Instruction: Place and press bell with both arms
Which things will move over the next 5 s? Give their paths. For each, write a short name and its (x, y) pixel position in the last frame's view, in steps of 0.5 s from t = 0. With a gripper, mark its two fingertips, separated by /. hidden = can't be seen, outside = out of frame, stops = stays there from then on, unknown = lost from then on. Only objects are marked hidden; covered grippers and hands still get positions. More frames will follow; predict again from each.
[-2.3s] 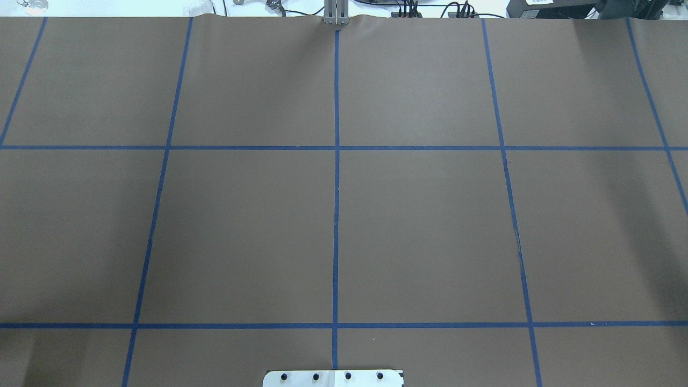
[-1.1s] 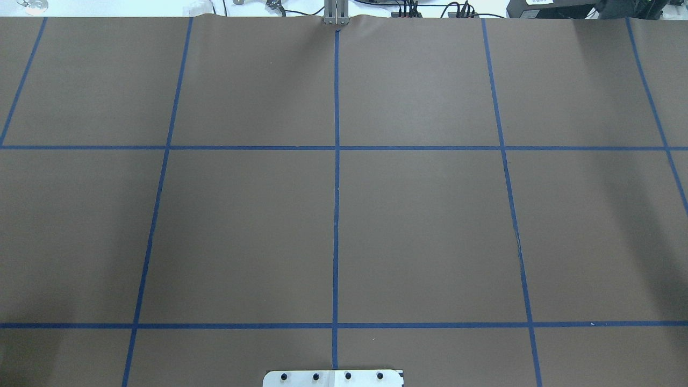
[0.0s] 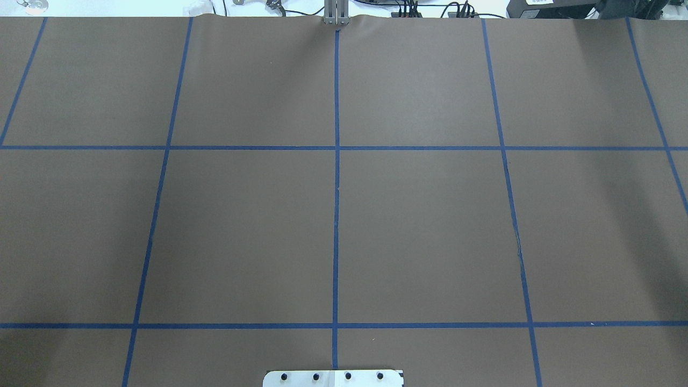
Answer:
light blue call bell: hidden hidden hidden hidden hidden hidden hidden hidden (141, 119) (215, 119) (292, 132)
robot's left gripper: outside outside outside outside outside outside outside (6, 194)/(43, 176) (104, 129)/(139, 118) (205, 116)/(236, 117) (286, 127)/(313, 133)

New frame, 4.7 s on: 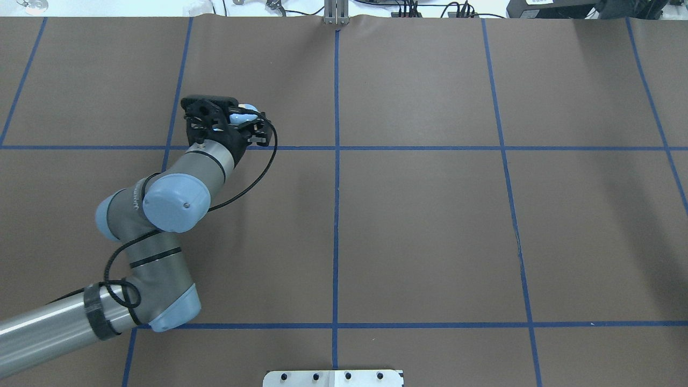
light blue call bell: (244, 118) (309, 138) (346, 155) (347, 161) (348, 167) (349, 172) (350, 178) (350, 184) stops
robot's left gripper: (237, 115)/(266, 118) (300, 134)/(327, 141) (335, 149)/(360, 157) (337, 154)/(362, 163) (336, 159)/(361, 168) (339, 164)/(363, 173) (339, 166)/(365, 176) (338, 163)/(372, 176) (338, 140)/(374, 152) (285, 92)/(322, 103) (198, 73)/(233, 85)
robot's right gripper: outside outside outside outside outside outside outside outside outside (679, 106)/outside (528, 88)/(571, 89)

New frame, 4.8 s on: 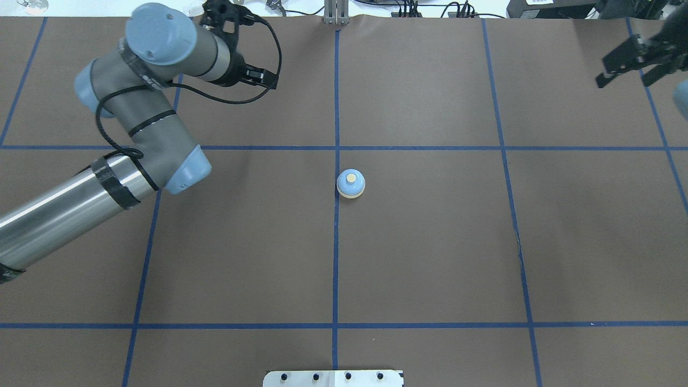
robot's left gripper: (232, 75)/(268, 86) (152, 76)/(187, 90) (92, 93)/(128, 110) (78, 94)/(114, 111) (77, 94)/(113, 112) (77, 94)/(113, 112) (77, 94)/(113, 112) (77, 94)/(113, 112) (75, 95)/(111, 113) (13, 94)/(50, 112) outside
robot's right gripper: (590, 87)/(631, 86) (460, 101)/(505, 105) (378, 122)/(417, 128) (356, 145)/(362, 146) (353, 164)/(353, 164) (351, 172)/(351, 172) (350, 182)/(350, 182) (344, 175)/(344, 175) (348, 151)/(369, 153) (464, 133)/(511, 135) (607, 131)/(655, 125)

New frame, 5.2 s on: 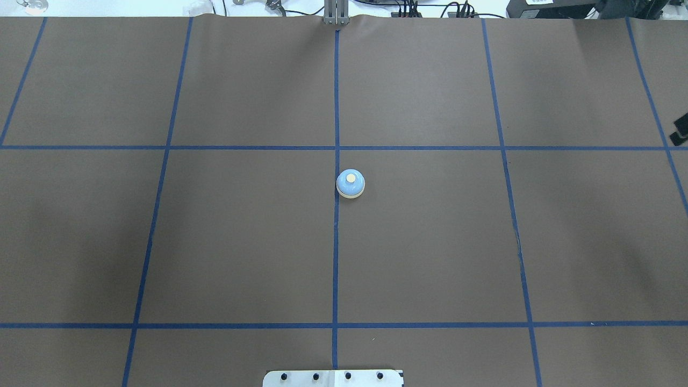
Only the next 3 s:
robot's right gripper: (669, 144)/outside outside outside stops

